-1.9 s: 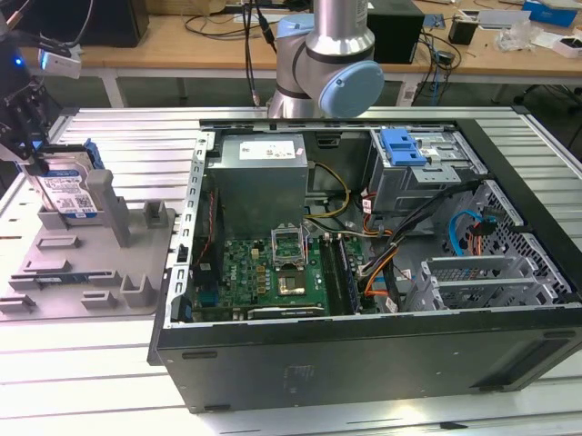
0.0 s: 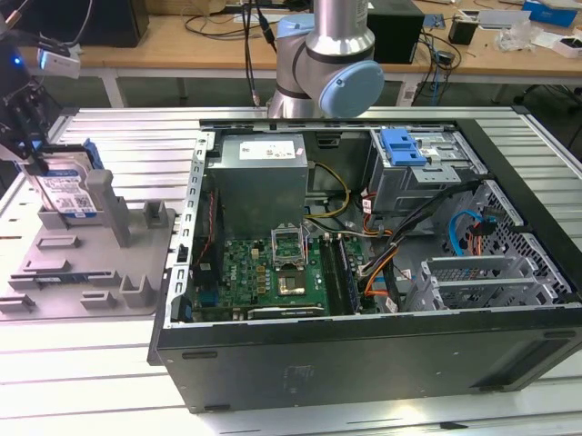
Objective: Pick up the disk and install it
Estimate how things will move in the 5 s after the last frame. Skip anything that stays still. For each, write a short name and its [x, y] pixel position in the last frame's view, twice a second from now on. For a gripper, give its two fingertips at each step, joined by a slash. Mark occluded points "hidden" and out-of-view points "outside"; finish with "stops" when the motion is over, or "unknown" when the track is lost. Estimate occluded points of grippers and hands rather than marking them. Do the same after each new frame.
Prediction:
hard disk in blue caddy: [71, 185] [69, 183] [67, 178] [62, 170] [57, 161] [51, 150] [45, 140] [41, 132] [36, 123] [32, 115] [29, 107]
gripper: [51, 163]/[43, 174] [49, 161]/[42, 172] [46, 156]/[38, 167] [41, 147]/[33, 158] [35, 136]/[26, 147] [28, 123]/[19, 134] [23, 114]/[13, 125] [18, 106]/[8, 117] [12, 95]/[2, 106] [8, 88]/outside [4, 81]/outside

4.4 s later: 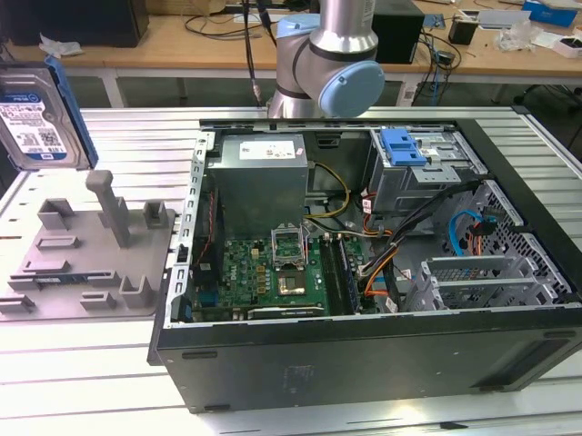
hard disk in blue caddy: [33, 116] [29, 109] [26, 102] [23, 94] [19, 87] [16, 81] [14, 75] [15, 76] [17, 78] [22, 81] [36, 87]
gripper: [9, 90]/outside [6, 83]/outside [1, 74]/outside outside outside outside outside outside outside outside outside

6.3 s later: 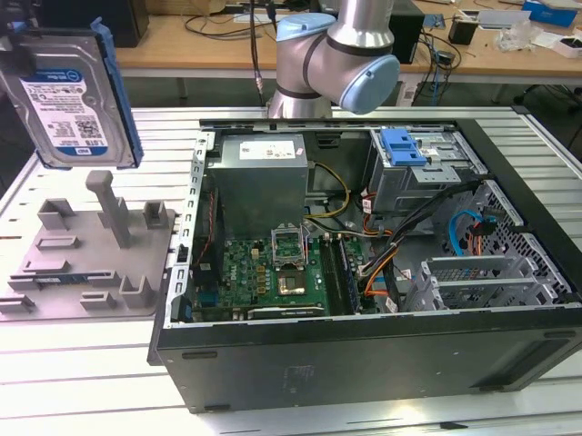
hard disk in blue caddy: [73, 101] [89, 105] [104, 109] [125, 114] [150, 119] [178, 126] [207, 133] [235, 141] [269, 150] [305, 159] [335, 166]
gripper: [38, 65]/[25, 77] [59, 69]/[47, 82] [77, 73]/[67, 85] [97, 76]/[87, 89] [123, 81]/[115, 95] [147, 86]/[139, 100] [175, 92]/[169, 107] [206, 100]/[202, 116] [236, 108]/[234, 124] [276, 118]/[276, 135] [303, 124]/[305, 143]

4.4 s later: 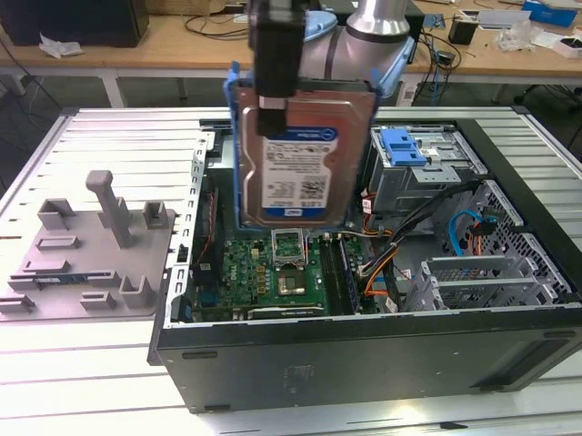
hard disk in blue caddy: [299, 158] [329, 165] [357, 171] [377, 176] [404, 180] [428, 183] [428, 183] [429, 183] [430, 182] [432, 180] [439, 180]
gripper: [270, 117]/[271, 134] [298, 123]/[300, 142] [323, 130]/[327, 149] [349, 135]/[354, 155] [388, 143]/[396, 163] [395, 144]/[404, 164] [396, 144]/[405, 164] [396, 144]/[406, 164] [397, 142]/[406, 163] [399, 140]/[408, 162] [406, 141]/[415, 163]

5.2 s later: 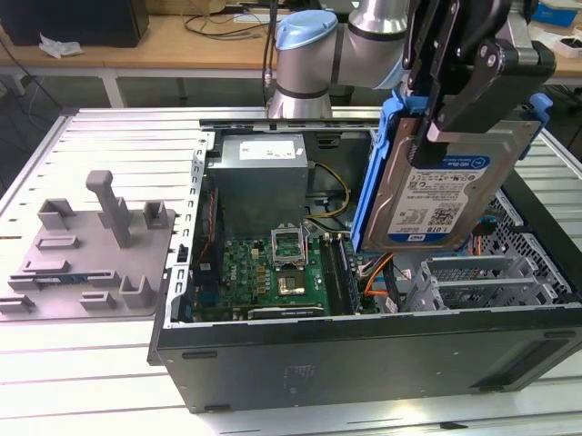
hard disk in blue caddy: [442, 180] [451, 181] [462, 182] [470, 183] [478, 184] [490, 184] [502, 185] [513, 185] [520, 186] [527, 186] [535, 187]
gripper: [409, 141]/[419, 163] [419, 143]/[429, 164] [430, 144]/[442, 166] [436, 144]/[447, 166] [446, 145]/[458, 167] [455, 145]/[467, 169] [471, 147]/[484, 170] [483, 147]/[497, 170] [485, 147]/[499, 170] [504, 147]/[519, 170] [517, 147]/[533, 171]

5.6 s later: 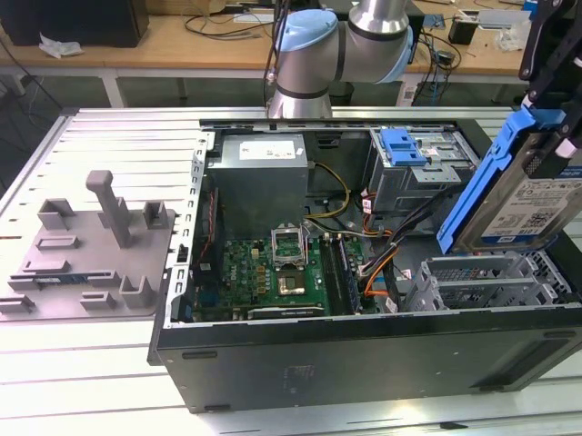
hard disk in blue caddy: [544, 187] [543, 188] [543, 189] [542, 190] [541, 192] [541, 194] [540, 197] [540, 199] [539, 201] stops
gripper: [517, 150]/[533, 173] [516, 151]/[533, 174] [516, 151]/[532, 174] [515, 153]/[532, 176] [516, 155]/[533, 178] [515, 157]/[531, 180] [513, 160]/[529, 183] [513, 162]/[528, 185] [512, 164]/[528, 187] stops

